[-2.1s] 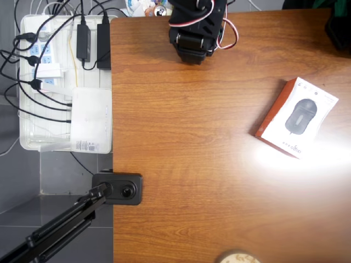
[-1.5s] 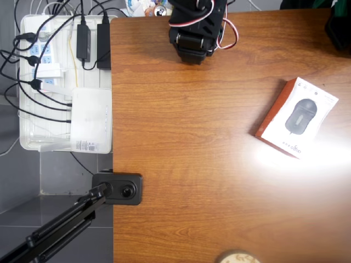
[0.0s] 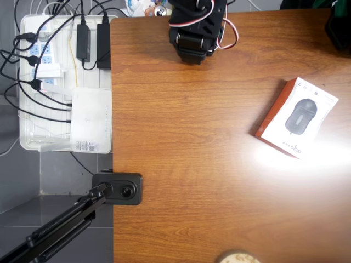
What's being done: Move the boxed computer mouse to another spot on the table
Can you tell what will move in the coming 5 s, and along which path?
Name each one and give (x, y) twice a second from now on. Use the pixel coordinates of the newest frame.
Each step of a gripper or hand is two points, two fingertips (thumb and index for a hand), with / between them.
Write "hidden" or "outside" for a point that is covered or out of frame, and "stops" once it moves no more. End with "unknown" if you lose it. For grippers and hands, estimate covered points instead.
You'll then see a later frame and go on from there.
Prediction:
black robot gripper: outside outside outside outside outside outside (334, 192)/(341, 190) (304, 135)/(341, 144) (277, 94)/(327, 115) (269, 89)/(318, 114) (269, 95)/(313, 119)

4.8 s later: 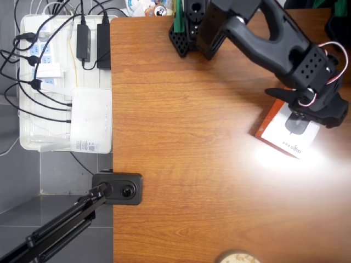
boxed computer mouse: (297, 118) (296, 118) (296, 119) (185, 170) (156, 106) (157, 110) (151, 128) stops
black robot gripper: (265, 91)/(314, 117) (276, 101)/(312, 121) (279, 100)/(315, 124) (194, 146)/(190, 193) (163, 90)/(149, 124) (164, 94)/(151, 128) (158, 111)/(145, 148) (162, 103)/(147, 141) (186, 66)/(180, 87) outside outside
human hand: outside outside outside outside (348, 106)/(338, 113) (346, 117)/(335, 123) (347, 101)/(337, 139) outside outside outside outside

